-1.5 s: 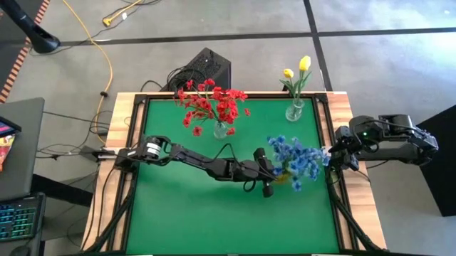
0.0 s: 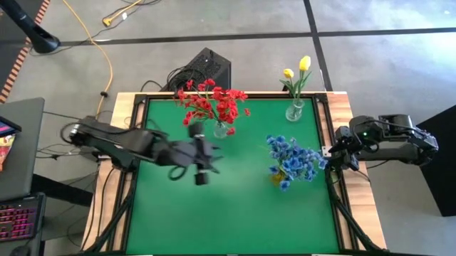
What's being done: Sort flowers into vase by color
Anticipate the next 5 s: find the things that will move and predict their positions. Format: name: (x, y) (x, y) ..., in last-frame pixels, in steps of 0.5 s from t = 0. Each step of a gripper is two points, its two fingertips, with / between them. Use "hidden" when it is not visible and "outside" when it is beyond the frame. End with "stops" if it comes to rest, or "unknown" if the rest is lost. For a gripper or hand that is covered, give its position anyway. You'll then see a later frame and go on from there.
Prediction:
robot's left gripper: (224, 149)/(225, 156) (189, 140)/(191, 146) (177, 143)/(177, 149) (178, 144)/(179, 150) (180, 147)/(181, 152) stops

